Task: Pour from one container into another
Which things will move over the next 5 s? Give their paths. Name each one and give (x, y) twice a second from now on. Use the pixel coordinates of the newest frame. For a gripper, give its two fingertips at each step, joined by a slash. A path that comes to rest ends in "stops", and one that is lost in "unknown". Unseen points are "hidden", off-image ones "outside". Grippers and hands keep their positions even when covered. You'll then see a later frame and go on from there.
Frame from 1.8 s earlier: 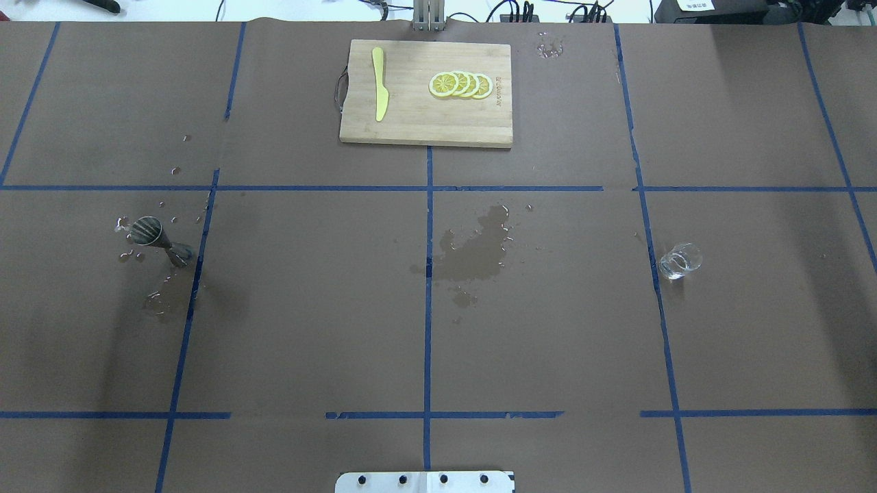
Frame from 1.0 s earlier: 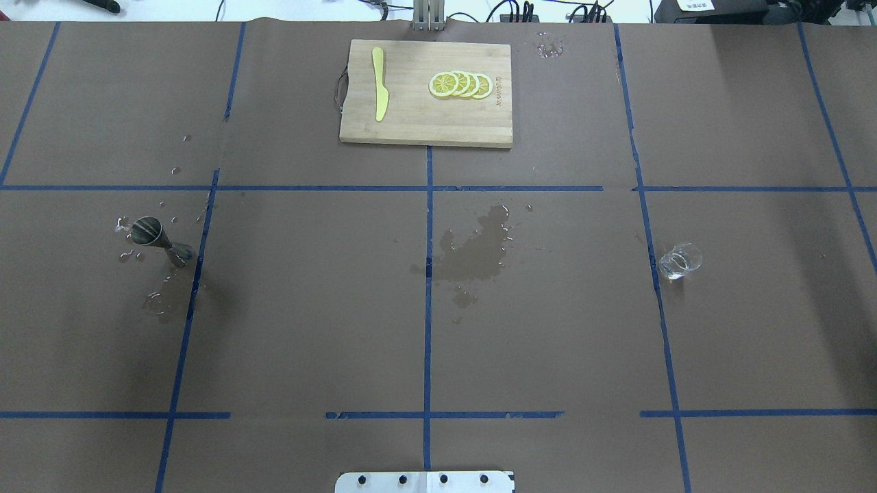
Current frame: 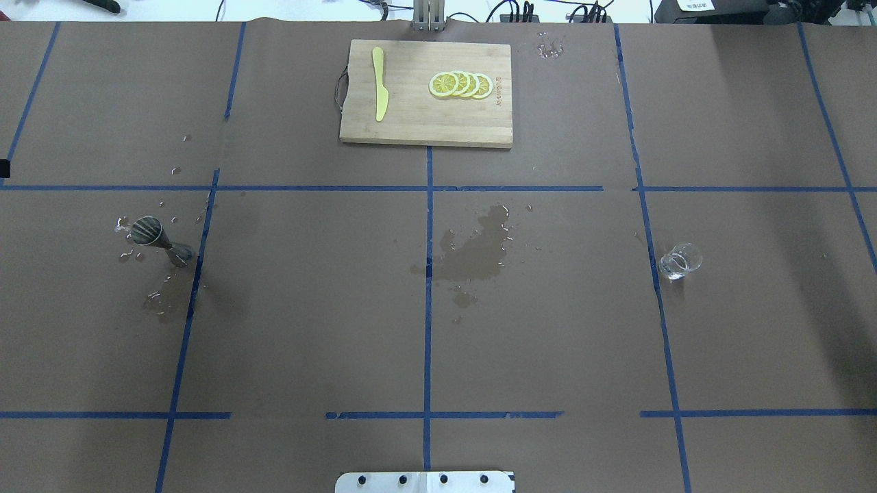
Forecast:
robot's left gripper: outside/(12, 172) (21, 214)/(78, 213) (60, 244)/(119, 243) (103, 273)/(162, 268) (146, 270)/(203, 262) (139, 268)/(196, 259) (139, 256)/(189, 249) (155, 250)/(205, 246) (155, 248)/(204, 246) (158, 245)/(201, 243) (157, 242)/(199, 241)
robot's right gripper: outside outside outside outside (832, 177)/outside (788, 193)/(853, 204) (775, 197)/(839, 207) (774, 198)/(837, 208) (773, 204)/(836, 213) (774, 215)/(836, 222) (782, 238)/(842, 237)

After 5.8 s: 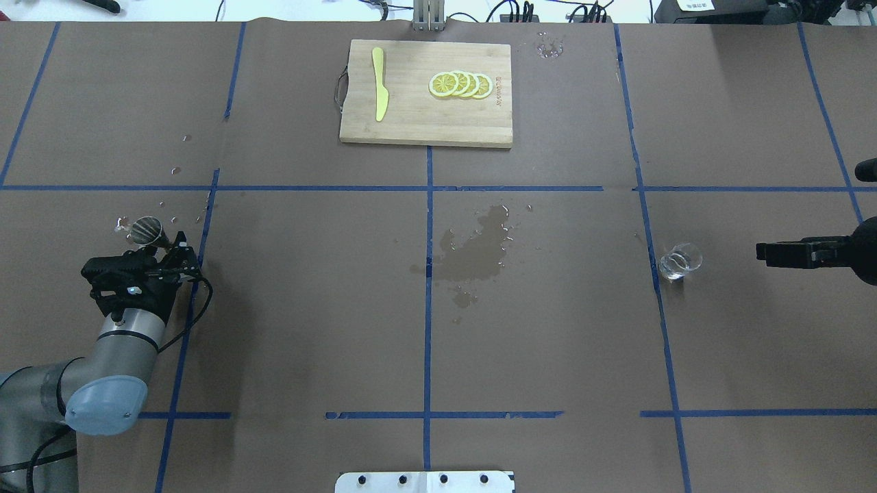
steel jigger: (160, 242) (163, 232) (164, 209) (166, 196) (184, 192) (219, 189) (248, 189) stops
robot's left gripper: (158, 238)/(189, 236) (171, 228)/(183, 228) (170, 198)/(183, 198) (175, 191)/(187, 192) (193, 187)/(206, 189) (231, 180)/(243, 183) (258, 182)/(270, 185) stops
robot's right gripper: (759, 252)/(819, 246) (751, 257)/(811, 249) (734, 260)/(796, 249) (698, 278)/(752, 268) (699, 273)/(753, 264) (680, 271)/(732, 264) (652, 266)/(703, 259) (654, 266)/(704, 259) (647, 267)/(696, 259) (649, 261)/(699, 253) (648, 257)/(699, 250)

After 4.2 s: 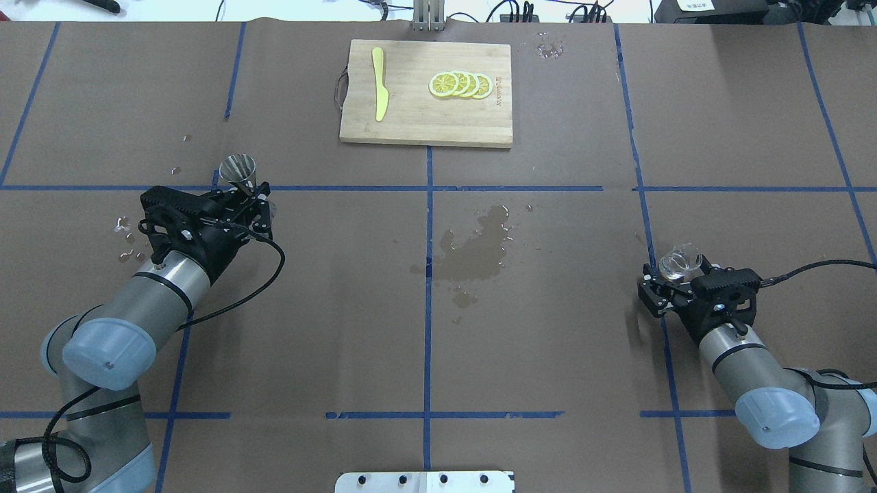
steel jigger: (248, 189) (246, 190) (245, 190) (245, 190) (248, 189) (249, 189) (263, 189) (328, 201) (383, 216) (413, 228) (442, 240)
small clear glass cup: (680, 262) (680, 262) (680, 262) (680, 262) (680, 262) (681, 252) (673, 237) (650, 219) (622, 207) (593, 199) (565, 191)
robot's left gripper: (258, 183)/(270, 187) (256, 185)/(268, 188) (255, 185)/(267, 188) (256, 185)/(267, 188) (257, 184)/(269, 187) (258, 184)/(270, 187) (267, 183)/(279, 186) (348, 196)/(359, 201) (401, 221)/(411, 228) (432, 240)/(441, 248) (455, 245)/(464, 254)
robot's right gripper: (646, 267)/(696, 258) (651, 259)/(701, 251) (648, 257)/(697, 250) (648, 258)/(694, 251) (651, 257)/(691, 252) (657, 252)/(683, 248) (648, 234)/(674, 230) (617, 218)/(644, 210) (585, 205)/(613, 192) (555, 200)/(583, 181) (544, 201)/(572, 180)

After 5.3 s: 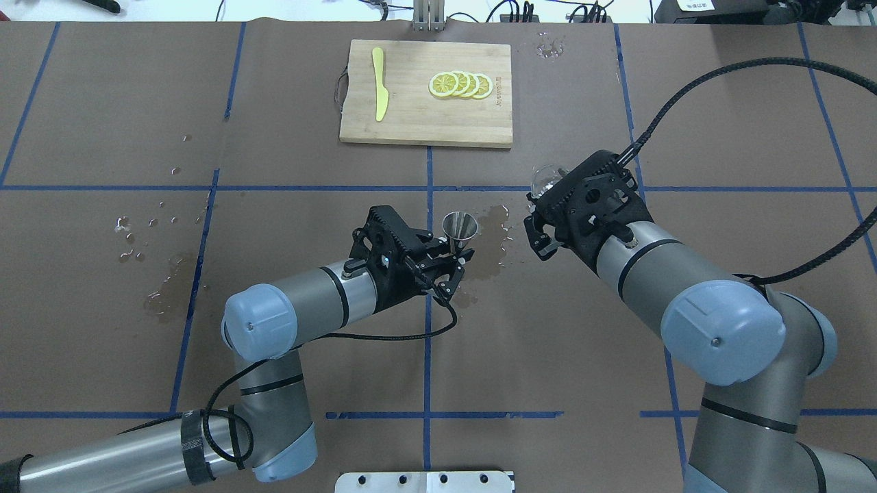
steel jigger: (458, 242) (477, 243) (488, 242) (491, 241) (491, 241) (491, 241) hidden hidden (491, 241) stops
small clear glass cup: (550, 186) (546, 178) (543, 173) hidden hidden (527, 186) (521, 189) (518, 187) stops
robot's left gripper: (467, 244)/(475, 253) (486, 244)/(494, 254) (494, 243)/(502, 252) stops
robot's right gripper: (531, 196)/(559, 173) (533, 189)/(558, 163) (531, 182)/(554, 154) (534, 179)/(554, 149) (529, 184)/(548, 154) (517, 195)/(534, 164) (514, 193)/(529, 162) (515, 188)/(526, 156) (523, 179)/(530, 146) (527, 174)/(533, 142) (522, 181)/(528, 149)

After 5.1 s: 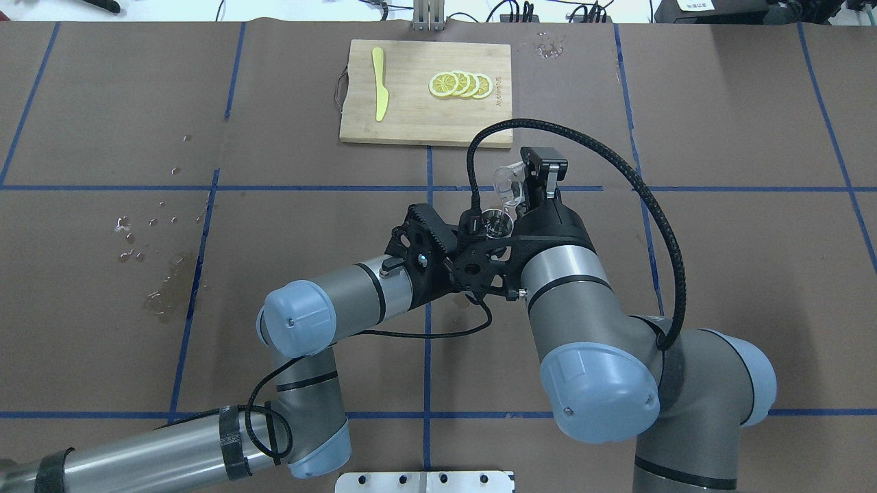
steel jigger: (491, 241) hidden (485, 236) (457, 224) (396, 204) (324, 181) (250, 163) (155, 164) (107, 160) (106, 186) (131, 226)
small clear glass cup: (513, 182) (509, 188) (540, 177) (579, 167) (624, 164) (673, 164) (718, 168) (743, 185) (757, 191) (769, 194) (772, 201)
robot's left gripper: (498, 240)/(506, 250) (498, 239)/(506, 249) (495, 236)/(503, 246) (470, 224)/(479, 232) (414, 194)/(423, 201) (357, 172)/(367, 178) (260, 160)/(270, 165) (163, 164)/(175, 167) (119, 157)/(132, 158) (113, 180)/(125, 179) (139, 220)/(152, 220)
robot's right gripper: (520, 184)/(526, 152) (506, 190)/(521, 159) (527, 182)/(554, 154) (553, 168)/(590, 147) (597, 169)/(634, 152) (653, 167)/(685, 154) (685, 172)/(716, 160) (710, 191)/(741, 184) (720, 193)/(750, 190) (735, 193)/(765, 193) (739, 197)/(769, 197)

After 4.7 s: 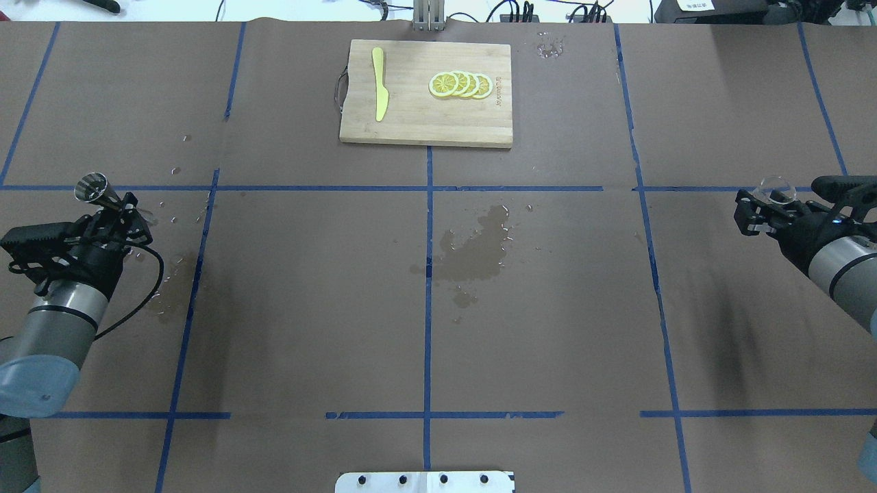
steel jigger: (112, 203) (142, 240) (160, 263) (160, 268) stops
small clear glass cup: (774, 196) (769, 205) (756, 215) (748, 221) (741, 227) (735, 233) (734, 238) (734, 244) (730, 258) (714, 271) (695, 283)
robot's left gripper: (124, 198)/(136, 196) (150, 234)/(162, 234) (169, 258)/(181, 258) (171, 261)/(183, 261) (168, 261)/(181, 261) (156, 263)/(192, 264) (152, 271)/(203, 274) (137, 288)/(188, 293) (124, 318)/(175, 326) (103, 333)/(154, 344) (90, 331)/(142, 343)
robot's right gripper: (739, 195)/(769, 195) (735, 202)/(764, 202) (722, 214)/(752, 212) (716, 219)/(746, 218) (709, 226)/(738, 224) (705, 230)/(734, 227) (704, 234)/(733, 231) (705, 239)/(735, 236) (703, 252)/(731, 250) (690, 266)/(718, 263) (668, 278)/(695, 275)

